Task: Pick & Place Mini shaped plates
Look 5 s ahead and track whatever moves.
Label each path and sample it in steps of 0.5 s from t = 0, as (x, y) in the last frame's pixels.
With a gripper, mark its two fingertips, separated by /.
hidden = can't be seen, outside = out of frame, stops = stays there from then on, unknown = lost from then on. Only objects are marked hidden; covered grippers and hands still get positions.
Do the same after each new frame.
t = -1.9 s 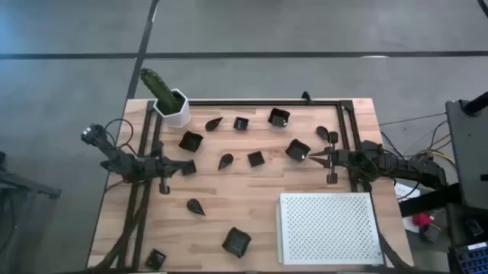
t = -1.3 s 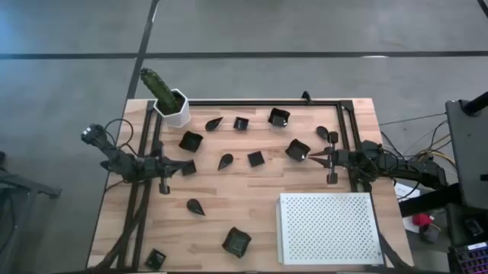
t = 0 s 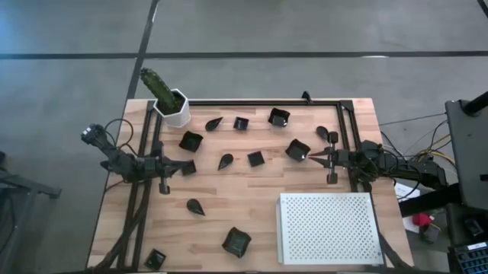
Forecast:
robot's left gripper: (187, 165)/(187, 165) (187, 165)/(187, 165) (187, 165)/(187, 165) (187, 165)/(187, 165) (186, 163)/(186, 163) (190, 164)/(190, 164) (203, 183)/(203, 183) (216, 198)/(216, 199) (217, 179)/(219, 185) (199, 152)/(203, 155) (196, 145)/(201, 148)

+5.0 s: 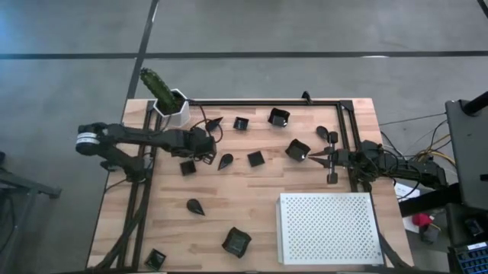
black square dish: (191, 142) (191, 142) (191, 142) (196, 139) (214, 135) (242, 136) (263, 144) stops
robot's left gripper: (196, 145)/(201, 148) (193, 146)/(198, 148) (196, 146)/(197, 147) (197, 148)/(197, 148) (217, 146)/(217, 146) (243, 144)/(243, 144) (259, 153)/(259, 153) (261, 151)/(261, 151) (259, 151)/(259, 151) stops
robot's right gripper: (308, 157)/(308, 156) (308, 157)/(308, 156) (308, 157)/(308, 156) (308, 157)/(308, 156) (308, 157)/(308, 156) (311, 153)/(311, 152) (306, 149)/(306, 149) (299, 144)/(299, 144) (285, 143)/(285, 140) (273, 144)/(274, 138) (270, 139)/(271, 134)

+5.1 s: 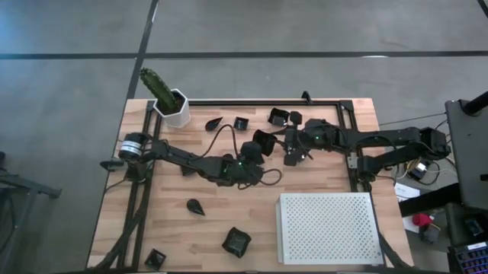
black square dish: (264, 142) (266, 142) (266, 142) (266, 143) (267, 144) (274, 141) (287, 145) (303, 157) (319, 185) (337, 207) (355, 221)
robot's left gripper: (256, 148)/(256, 148) (258, 148)/(258, 148) (259, 148)/(259, 148) (259, 148)/(259, 148) (259, 147)/(258, 150) (259, 153)/(258, 156) (257, 157)/(257, 160) (252, 149)/(253, 154) stops
robot's right gripper: (270, 139)/(271, 134) (271, 137)/(272, 133) (272, 135)/(272, 135) (272, 135)/(272, 135) (272, 135)/(272, 135) (279, 132)/(279, 132) (293, 131)/(293, 131) (307, 146)/(307, 146) (320, 176)/(320, 176) (338, 197)/(338, 197) (358, 211)/(358, 211)

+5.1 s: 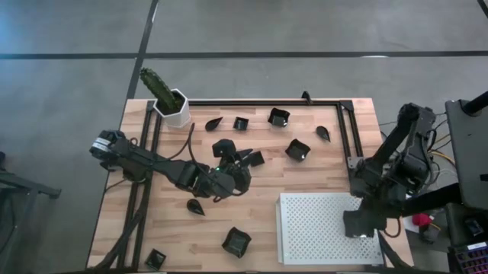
robot's left gripper: (251, 149)/(253, 154) (251, 149)/(253, 154) (252, 148)/(254, 154) (252, 148)/(254, 154) (252, 148)/(254, 154) (252, 148)/(254, 154) (252, 148)/(254, 154) (252, 148)/(254, 154) (250, 149)/(252, 154) (239, 147)/(242, 152) (222, 148)/(225, 151)
robot's right gripper: (360, 212)/(360, 212) (361, 216)/(361, 216) (360, 217)/(360, 216) (360, 219)/(359, 215) (359, 230)/(359, 228) (363, 234)/(362, 231) (365, 224)/(365, 222) (366, 226)/(366, 223) (353, 222)/(352, 220) (334, 205)/(333, 202) (331, 201)/(330, 198)

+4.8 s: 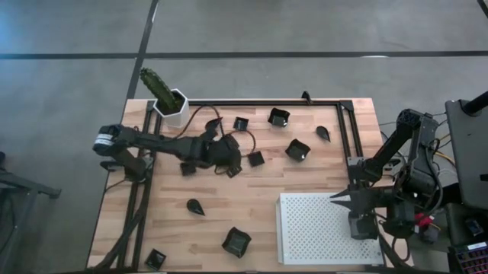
black teardrop dish: hidden (226, 161) (226, 161) (226, 161) (236, 157) (245, 154) (255, 152) (264, 154) (272, 154) (278, 153) (283, 156)
robot's left gripper: (229, 147)/(232, 151) (221, 151)/(224, 153) (220, 154)/(223, 156) (219, 156)/(222, 159) (222, 158)/(222, 159) (234, 153)/(234, 153) (255, 146)/(255, 146) (266, 150)/(266, 150) (271, 145)/(271, 145) (278, 147)/(278, 147) (283, 149)/(283, 149)
robot's right gripper: (331, 201)/(330, 198) (331, 201)/(330, 198) (331, 201)/(330, 198) (331, 201)/(330, 198) (331, 201)/(330, 198) (331, 201)/(330, 198) (331, 200)/(330, 198) (320, 179)/(320, 176) (309, 170)/(311, 163) (299, 164)/(301, 157) (293, 161)/(295, 155)

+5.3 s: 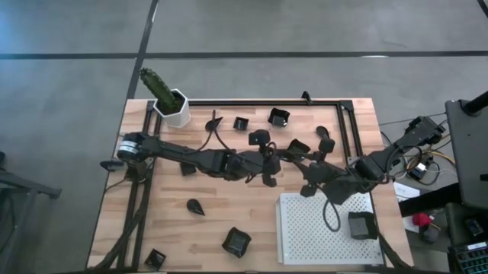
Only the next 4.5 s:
black teardrop dish: (285, 156) (288, 158) (288, 160) (289, 160) (289, 161) (290, 162) (302, 173) (316, 195) (329, 221) (334, 230)
robot's left gripper: (285, 150)/(285, 150) (288, 154)/(288, 154) (290, 157)/(290, 157) (290, 158)/(290, 158) (291, 158)/(291, 158) (289, 155)/(290, 158) (285, 156)/(287, 162) (276, 157)/(277, 163) stops
robot's right gripper: (292, 159)/(295, 154) (293, 159)/(295, 154) (293, 158)/(294, 155) (294, 156)/(294, 155) (294, 156)/(294, 156) (294, 156)/(294, 156) (302, 163)/(302, 163) (323, 201)/(323, 201) (328, 220)/(328, 220) (329, 222)/(328, 222)

